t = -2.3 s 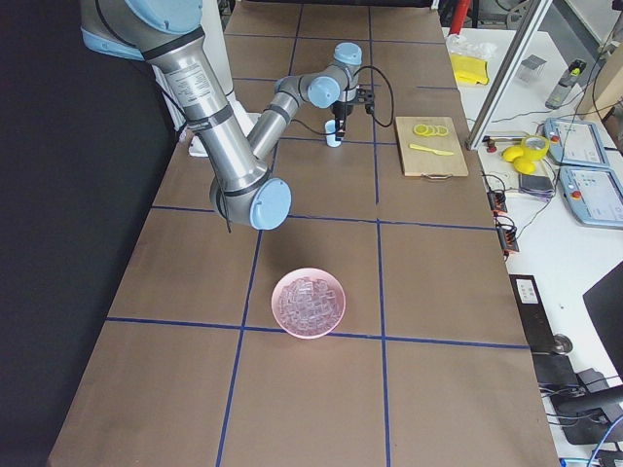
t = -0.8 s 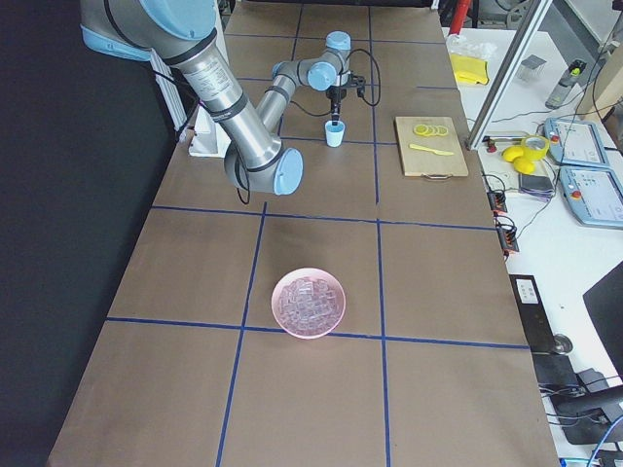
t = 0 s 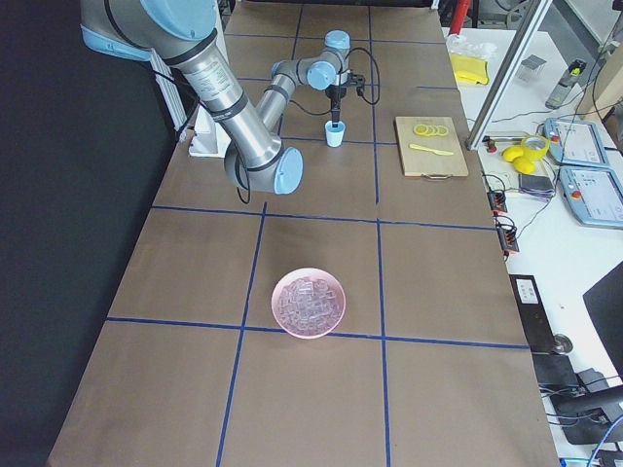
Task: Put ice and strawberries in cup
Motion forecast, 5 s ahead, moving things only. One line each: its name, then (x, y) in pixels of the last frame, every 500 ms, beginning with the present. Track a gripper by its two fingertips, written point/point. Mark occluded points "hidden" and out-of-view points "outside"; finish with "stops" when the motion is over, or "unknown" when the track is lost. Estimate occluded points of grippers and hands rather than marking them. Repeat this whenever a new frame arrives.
left gripper (near arm): (334, 126)/(337, 125) (341, 128)/(344, 127) (346, 133)/(350, 133) (347, 146)/(351, 145) (349, 158)/(353, 157) (349, 164)/(353, 163) stops
right gripper (far arm): outside outside (352, 25)/(355, 25) (342, 39)/(345, 39) (332, 54)/(335, 54) (327, 63)/(330, 63) (326, 66)/(329, 66) (326, 67)/(329, 67) (327, 65)/(330, 65) (329, 61)/(332, 61) (330, 57)/(333, 57)

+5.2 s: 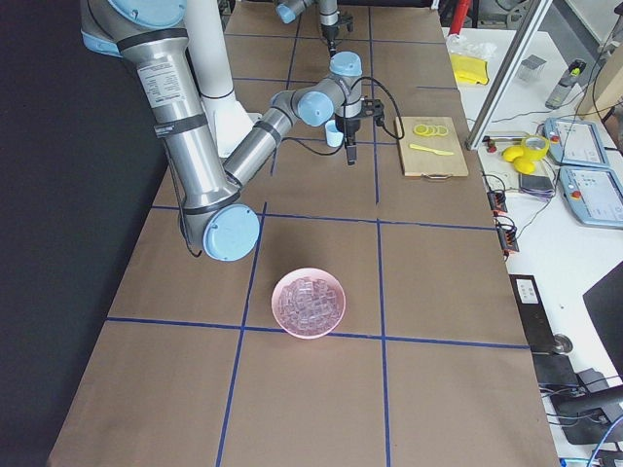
left gripper (near arm): (349, 164)/(353, 163) (354, 187)/(359, 186) (359, 209)/(364, 208) (359, 217)/(364, 215) (358, 220)/(363, 218) (358, 233)/(363, 230) (362, 263)/(367, 261) (366, 294)/(371, 291) (365, 322)/(370, 319) (366, 330)/(371, 327) (365, 329)/(370, 326)
right gripper (far arm): (331, 55)/(334, 55) (333, 77)/(337, 77) (335, 98)/(339, 98) (335, 107)/(338, 107) (333, 112)/(337, 112) (335, 109)/(339, 109) (345, 87)/(349, 87) (355, 66)/(359, 66) (364, 37)/(368, 37) (369, 21)/(372, 21) outside

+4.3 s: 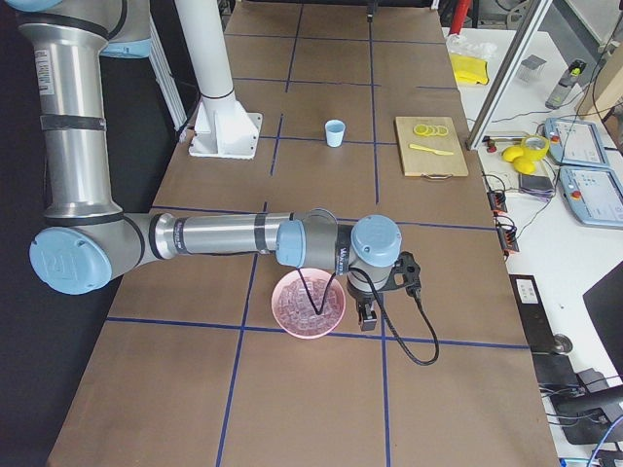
left gripper (near arm): (366, 330)/(371, 327) (366, 329)/(370, 326) (365, 329)/(370, 326) (359, 337)/(364, 334) (354, 346)/(359, 344) (353, 350)/(358, 348) stops

